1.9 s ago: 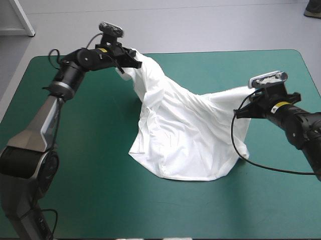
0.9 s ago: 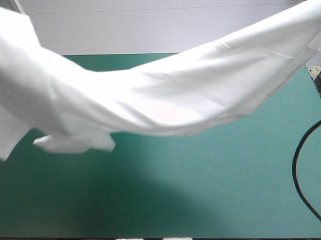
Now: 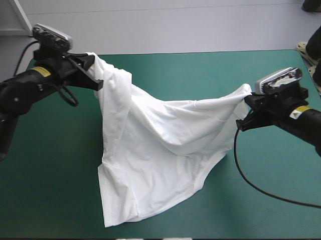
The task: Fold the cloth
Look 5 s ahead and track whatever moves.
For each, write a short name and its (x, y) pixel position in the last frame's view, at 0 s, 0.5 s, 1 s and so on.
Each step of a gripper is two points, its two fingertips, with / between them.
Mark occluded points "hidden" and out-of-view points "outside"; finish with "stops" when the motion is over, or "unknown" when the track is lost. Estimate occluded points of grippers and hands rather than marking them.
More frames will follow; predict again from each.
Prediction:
left gripper: (94, 57)/(93, 59) (121, 73)/(119, 74) (124, 82)/(114, 78) (116, 124)/(101, 117) (125, 214)/(113, 217) (114, 217)/(103, 221) (118, 216)/(108, 222) (115, 212)/(113, 215) (112, 205)/(111, 207) (111, 193)/(109, 194) (108, 181)/(106, 182)
right gripper: (245, 98)/(247, 97) (230, 86)/(231, 85) (227, 81)/(240, 75) (240, 60)/(255, 56) (237, 64)/(252, 60) (237, 65)/(252, 61) (236, 65)/(251, 62) (236, 72)/(251, 68) (234, 93)/(242, 86) (231, 106)/(230, 96) (230, 103)/(230, 98)

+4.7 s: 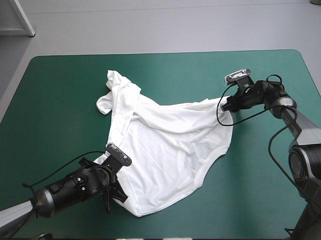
white T-shirt: (161, 144) (163, 140) (177, 112) (163, 111) (163, 142) (163, 132) (164, 131) (165, 134) stops
left gripper: (110, 188)/(108, 190) (105, 170)/(103, 172) (88, 93)/(86, 94) (9, 17)/(6, 16) outside (75, 32)/(73, 33) (97, 58)/(94, 60) (104, 81)/(98, 86) (96, 112)/(89, 118) (88, 143)/(81, 151) (89, 166)/(82, 178)
right gripper: (230, 107)/(229, 98) (231, 98)/(232, 96) (243, 62)/(245, 60) (300, 41)/(303, 38) outside (248, 47)/(250, 46) (230, 62)/(232, 59) (226, 80)/(232, 76) (231, 95)/(241, 91) (237, 111)/(249, 107) (240, 121)/(253, 117)

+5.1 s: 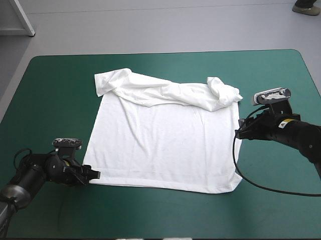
white T-shirt: (165, 134) (165, 134) (164, 134) (164, 133) (164, 132) (165, 120) (169, 90) (156, 76) (161, 90) (162, 106) (155, 64)
left gripper: (90, 168)/(83, 181) (91, 171)/(89, 177) (92, 171)/(91, 173) (92, 171)/(91, 173) (92, 171)/(91, 173) (90, 144)/(89, 146) (76, 64)/(74, 66) (30, 0)/(28, 1) outside outside outside
right gripper: (240, 121)/(253, 118) (239, 125)/(252, 121) (236, 161)/(244, 150) (234, 161)/(239, 153) (232, 161)/(235, 157) (230, 137)/(232, 135) (241, 64)/(242, 61) (287, 0)/(290, 0) outside outside outside

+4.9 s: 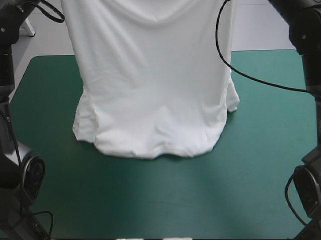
white T-shirt: (154, 75) (158, 38) (159, 66) (161, 95) (163, 119) (166, 135) (168, 144) stops
left gripper: outside outside outside outside (81, 156)/(80, 158) (77, 177)/(76, 179) (83, 187)/(77, 190) (89, 181)/(77, 183) (88, 179)/(77, 183) (87, 183)/(78, 193) (85, 187)/(79, 203)
right gripper: outside outside outside outside (242, 165)/(243, 163) (252, 187)/(253, 185) (253, 191)/(261, 187) (253, 181)/(267, 177) (256, 168)/(271, 165) (258, 154)/(274, 152) (261, 140)/(278, 138)

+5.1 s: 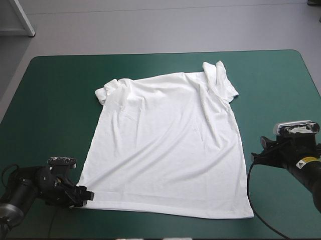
white T-shirt: (168, 145) (168, 145) (168, 145) (168, 145) (168, 145) (168, 142) (163, 103) (157, 74) (150, 46) (154, 57) (158, 68)
left gripper: (85, 188)/(79, 204) (84, 193)/(80, 201) (83, 190)/(82, 192) (83, 190)/(82, 192) (83, 189)/(82, 191) (82, 183)/(81, 185) (68, 102)/(67, 104) outside outside outside outside
right gripper: (262, 139)/(279, 136) (262, 161)/(277, 155) (246, 183)/(256, 174) (249, 208)/(249, 192) (243, 210)/(241, 195) (243, 195)/(242, 193) (240, 100)/(241, 98) outside outside outside outside

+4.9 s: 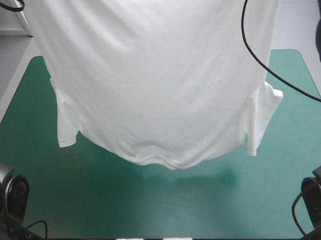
white T-shirt: (158, 71) (158, 58) (160, 50) (163, 61) (166, 101) (167, 134) (167, 142) stops
left gripper: outside outside outside (77, 58)/(76, 60) (73, 128)/(72, 130) (69, 182)/(68, 184) (78, 199)/(73, 203) (78, 169)/(72, 180) (84, 133)/(80, 147) (97, 108)/(95, 121) (101, 108)/(99, 121)
right gripper: outside outside outside (248, 46)/(249, 44) (257, 126)/(258, 123) (264, 178)/(265, 176) (259, 192)/(261, 184) (257, 169)/(268, 163) (258, 146)/(274, 143) (259, 138)/(276, 135) (260, 136)/(277, 134)

